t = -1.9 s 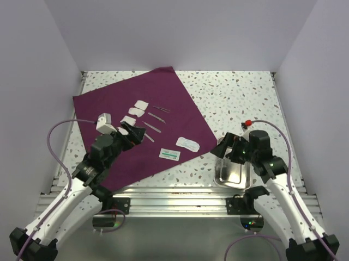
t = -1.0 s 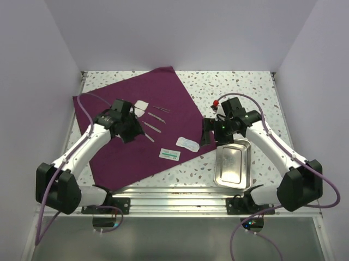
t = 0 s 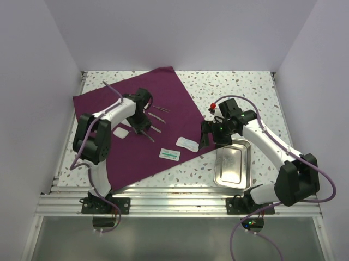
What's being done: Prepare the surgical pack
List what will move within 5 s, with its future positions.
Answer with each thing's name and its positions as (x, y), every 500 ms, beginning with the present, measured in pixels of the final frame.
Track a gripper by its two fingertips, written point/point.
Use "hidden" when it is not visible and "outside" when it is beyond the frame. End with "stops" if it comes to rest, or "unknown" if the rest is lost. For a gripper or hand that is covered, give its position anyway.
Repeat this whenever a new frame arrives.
flat steel tweezers: (147, 135) (147, 135) (146, 136) (148, 137) (153, 138) (158, 141) (164, 142) (168, 143) (189, 150) (210, 156) (223, 162)
robot's left gripper: (141, 134)/(147, 130) (143, 135)/(147, 132) (144, 134)/(145, 133) (143, 136)/(143, 136) (146, 135)/(146, 135) (158, 138)/(158, 138) (163, 139)/(163, 139) (164, 140)/(164, 140) (152, 133)/(166, 126) (152, 131)/(166, 124) (150, 129)/(162, 122)
robot's right gripper: (200, 148)/(215, 147) (200, 148)/(215, 148) (200, 148)/(215, 148) (192, 144)/(206, 143) (169, 145)/(181, 142) (163, 145)/(171, 144) (160, 148)/(167, 147) (163, 148)/(164, 148) (195, 148)/(195, 148) (226, 159)/(227, 159) (222, 161)/(230, 162)

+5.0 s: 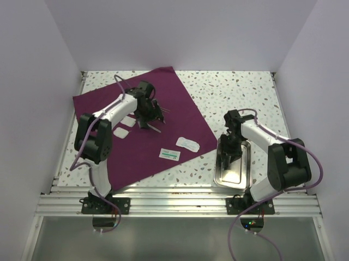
flat steel tweezers: (152, 127) (152, 127) (152, 127) (152, 127) (151, 129) (158, 129) (165, 129) (180, 136) (205, 151) (224, 164) (225, 165)
robot's left gripper: (150, 128)/(163, 122) (144, 127)/(153, 122) (143, 126)/(150, 123) (145, 125)/(148, 124) (146, 124)/(146, 124) (145, 126)/(145, 126) (161, 121)/(161, 121) (179, 129)/(179, 129) (167, 127)/(181, 121) (160, 129)/(174, 122) (157, 124)/(170, 118)
robot's right gripper: (222, 161)/(230, 162) (223, 157)/(231, 158) (222, 157)/(230, 157) (221, 155)/(229, 156) (220, 152)/(227, 153) (210, 146)/(217, 147) (177, 140)/(186, 141) (174, 140)/(178, 141) (204, 148)/(204, 148) (225, 165)/(225, 165) (224, 164)/(230, 166)

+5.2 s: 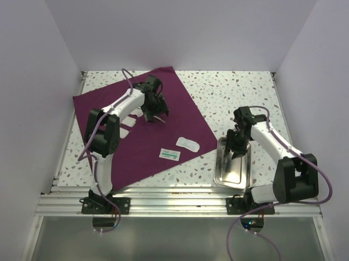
curved-tip steel tweezers: (156, 117) (156, 117) (157, 117) (157, 118) (162, 123) (170, 140) (189, 144) (219, 148) (234, 161) (237, 168) (238, 168)
robot's left gripper: (156, 122)/(167, 116) (156, 123)/(163, 119) (157, 121)/(161, 119) (157, 120)/(158, 120) (162, 126)/(163, 126) (170, 145)/(171, 145) (176, 147)/(176, 147) (156, 122)/(171, 116) (154, 118)/(166, 112) (156, 114)/(164, 109) (159, 111)/(165, 106)
robot's right gripper: (225, 156)/(232, 158) (226, 152)/(233, 154) (226, 152)/(233, 154) (225, 152)/(231, 154) (198, 139)/(207, 143) (175, 132)/(183, 135) (175, 137)/(175, 137) (226, 143)/(226, 143) (234, 156)/(235, 156) (231, 155)/(239, 157) (230, 154)/(237, 155)

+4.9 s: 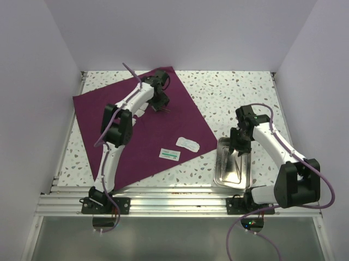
thin steel tweezers: (161, 109) (161, 109) (161, 109) (162, 109) (166, 108) (184, 134) (187, 138) (187, 140) (189, 142) (194, 143) (225, 153)
robot's left gripper: (159, 110)/(165, 106) (156, 111)/(161, 106) (158, 109)/(161, 106) (160, 108)/(160, 108) (165, 106)/(165, 106) (183, 128)/(183, 128) (188, 135)/(188, 135) (189, 137)/(189, 137) (190, 139)/(190, 139) (190, 139)/(191, 139) (140, 136)/(150, 131)
robot's right gripper: (230, 154)/(238, 155) (229, 153)/(237, 155) (228, 153)/(235, 154) (228, 153)/(235, 154) (226, 145)/(234, 146) (197, 128)/(206, 131) (190, 132)/(197, 135) (194, 129)/(201, 132) (189, 132)/(196, 135) (189, 134)/(190, 134) (226, 149)/(227, 149)

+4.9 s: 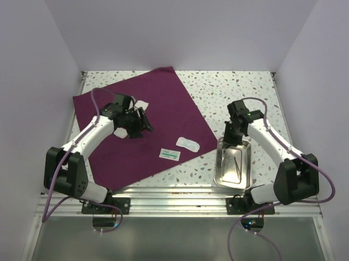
thin steel tweezers: (225, 152) (228, 165) stops
white gauze square: (121, 133) (121, 133) (121, 133) (121, 133) (121, 133) (121, 133) (121, 132) (121, 126) (125, 121) (128, 118) (129, 117)
robot's left gripper: (143, 136)/(153, 131) (118, 140)/(126, 134) (112, 136)/(115, 133) (114, 131)/(117, 128) (113, 131)/(117, 128) (113, 133)/(117, 130) (116, 133)/(116, 133) (115, 120)/(115, 120) (120, 117)/(120, 117) (124, 114)/(124, 114) (125, 113)/(125, 113)
robot's right gripper: (223, 147)/(224, 147) (229, 156)/(236, 156) (222, 143)/(231, 144) (219, 145)/(228, 145) (218, 145)/(227, 146) (218, 146)/(226, 147) stops

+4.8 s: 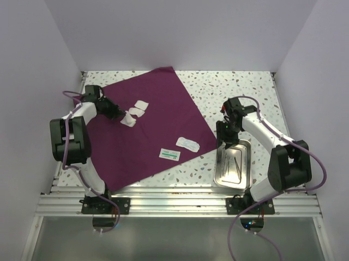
robot's left gripper: (125, 113)/(125, 113) (126, 113)/(126, 113) (127, 111)/(127, 111) (128, 118)/(128, 118) (126, 120)/(126, 120) (123, 120)/(123, 120) (122, 122)/(123, 120) (117, 124)/(122, 119) (121, 121)/(125, 117) stops

